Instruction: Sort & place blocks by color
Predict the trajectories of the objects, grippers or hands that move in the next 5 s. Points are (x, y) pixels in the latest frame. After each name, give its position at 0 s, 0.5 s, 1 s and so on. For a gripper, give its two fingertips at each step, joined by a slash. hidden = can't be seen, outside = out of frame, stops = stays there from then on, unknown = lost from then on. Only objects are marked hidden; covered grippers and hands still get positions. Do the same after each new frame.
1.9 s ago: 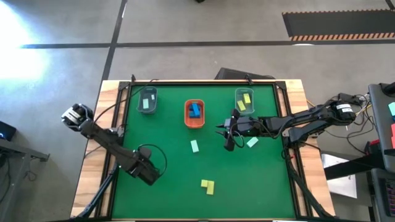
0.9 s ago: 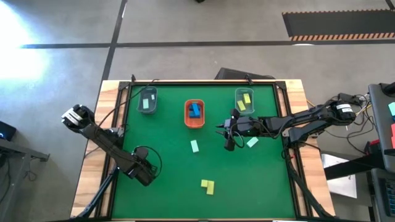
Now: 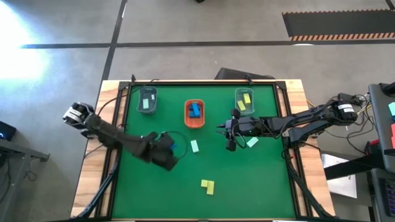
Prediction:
blue block: (173, 147) (186, 127) (196, 111) stops
robot's left gripper: (170, 146)/(173, 150) (192, 114)/(195, 118) (190, 108)/(194, 112) (191, 107)/(197, 113) (196, 127)/(200, 136) (197, 138)/(199, 148) (198, 135)/(200, 145) (198, 134)/(200, 144) (197, 133)/(199, 143) (197, 131)/(198, 142) (197, 128)/(199, 140)
robot's right gripper: (216, 130)/(216, 127) (220, 131)/(221, 128) (222, 130)/(222, 128) (222, 130)/(223, 128) (225, 135)/(226, 132) (231, 144)/(232, 142) (252, 140)/(254, 137) (252, 148)/(255, 140) (253, 148)/(251, 140) (250, 144)/(250, 143) (225, 140)/(225, 139)

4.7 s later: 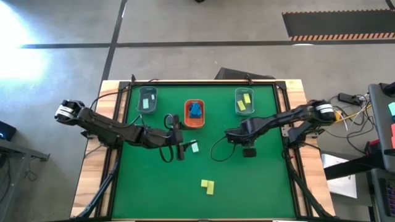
mint green block: hidden hidden (210, 139) (210, 138) (210, 136) (209, 133) (195, 123) (163, 102) hidden hidden hidden
robot's left gripper: (196, 129)/(197, 140) (197, 130)/(200, 141) (205, 137)/(207, 147) (208, 134)/(209, 143) (208, 136)/(209, 138) (208, 135)/(209, 137) (189, 123)/(190, 124) (161, 106)/(163, 107) (152, 98)/(154, 98) (144, 97)/(146, 97) (143, 98)/(148, 100)
robot's right gripper: (244, 141)/(244, 140) (214, 136)/(214, 134) (210, 137)/(210, 136) (211, 137)/(211, 136) (211, 135)/(211, 133) (211, 135)/(210, 129) (216, 119)/(219, 110) (228, 112)/(232, 103) (231, 111)/(235, 102) stops

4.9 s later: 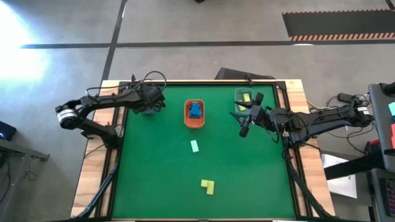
robot's left gripper: (143, 98)/(148, 99) (148, 98)/(152, 99) (167, 107)/(172, 110) (181, 129)/(183, 134) (185, 136)/(187, 141) stops
robot's right gripper: (231, 111)/(235, 103) (231, 112)/(235, 103) (231, 113)/(235, 104) (223, 142)/(223, 133) (215, 163)/(214, 156) (205, 173)/(204, 169) (209, 183)/(209, 183) (208, 186)/(207, 179) (205, 186)/(206, 174) (204, 186)/(204, 177) (202, 182)/(202, 178)

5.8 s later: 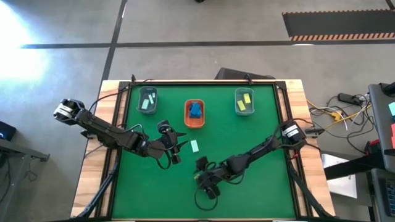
small yellow block: (197, 177) hidden hidden hidden hidden hidden hidden (241, 97) stops
robot's left gripper: (187, 135)/(189, 140) (187, 135)/(189, 140) (186, 134)/(187, 140) (175, 129)/(177, 134) (173, 128)/(174, 133) (173, 128)/(174, 133) (179, 135)/(181, 139) (187, 138)/(189, 142) (190, 141)/(192, 142) (192, 143)/(193, 144) (188, 147)/(189, 149)
robot's right gripper: (198, 187)/(194, 175) (198, 182)/(195, 176) (200, 171)/(199, 167) (217, 121)/(218, 117) (240, 96)/(244, 94) (236, 94)/(243, 91) (226, 109)/(231, 104) (224, 111)/(228, 105) (228, 99)/(234, 93) (227, 101)/(233, 94) (214, 113)/(218, 107)

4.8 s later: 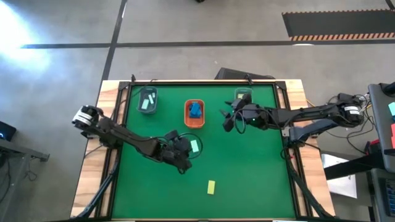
robot's left gripper: (191, 147)/(192, 149) (181, 144)/(181, 147) (170, 137)/(170, 140) (167, 134)/(167, 137) (167, 133)/(167, 136) (167, 133)/(167, 136) (167, 133)/(168, 136) (168, 133)/(168, 136) (168, 132)/(168, 135) stops
robot's right gripper: (220, 109)/(225, 102) (203, 119)/(207, 113) (200, 132)/(205, 125) (194, 141)/(200, 135) (194, 146)/(200, 141) (191, 150)/(199, 143) (192, 148)/(200, 142) (194, 147)/(197, 144) (195, 147)/(197, 143) (203, 143)/(205, 139) (199, 146)/(200, 142)

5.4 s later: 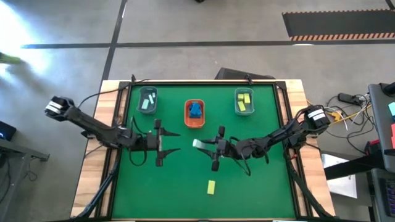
mint green block: (199, 144) (198, 144) (198, 145) (195, 141) (179, 116) hidden hidden hidden (152, 105) stops
robot's left gripper: (180, 136)/(180, 147) (195, 136)/(195, 148) (199, 139)/(198, 149) (199, 140)/(199, 146) (192, 119)/(194, 124) (153, 88)/(158, 89) (148, 87)/(153, 89) (152, 89)/(158, 91) (172, 108)/(176, 112) (182, 131)/(185, 137) (184, 133)/(187, 138)
robot's right gripper: (198, 147)/(199, 142) (198, 147)/(199, 142) (198, 147)/(199, 143) (198, 148)/(199, 141) (209, 140)/(213, 130) (213, 138)/(218, 130) (213, 139)/(217, 131) (213, 139)/(217, 131) (210, 152)/(212, 143) (216, 166)/(216, 156) (219, 183)/(218, 173)

